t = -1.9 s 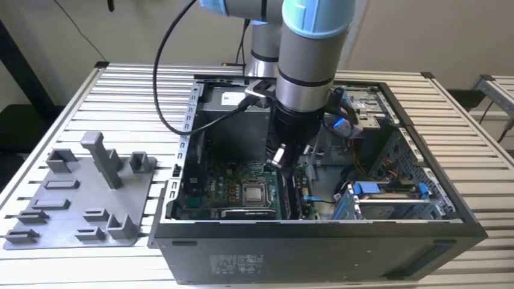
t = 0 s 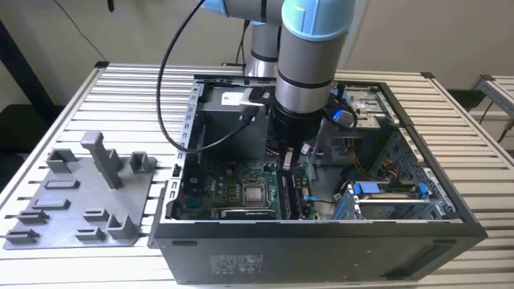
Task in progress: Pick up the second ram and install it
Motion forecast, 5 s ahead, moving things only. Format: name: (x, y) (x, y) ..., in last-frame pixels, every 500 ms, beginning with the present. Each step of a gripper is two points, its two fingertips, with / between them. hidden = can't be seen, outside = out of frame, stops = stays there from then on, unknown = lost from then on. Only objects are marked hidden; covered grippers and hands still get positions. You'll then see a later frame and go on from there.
gripper: (287, 173)/(287, 173) (287, 173)/(287, 173) (287, 173)/(287, 173) (286, 173)/(286, 173) (286, 173)/(286, 173) (287, 174)/(287, 175) (288, 176)/(288, 176) (289, 178)/(289, 179) (287, 180)/(287, 181) (286, 182)/(286, 182) (285, 184)/(285, 185)

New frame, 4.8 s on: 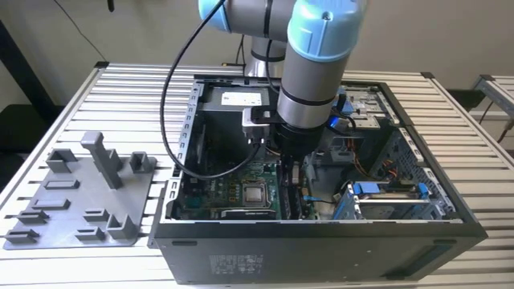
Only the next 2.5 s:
gripper: (285, 183)/(285, 184) (285, 185)/(285, 185) (286, 182)/(286, 182) (286, 179)/(286, 180) (287, 176)/(287, 176) (288, 172)/(288, 172)

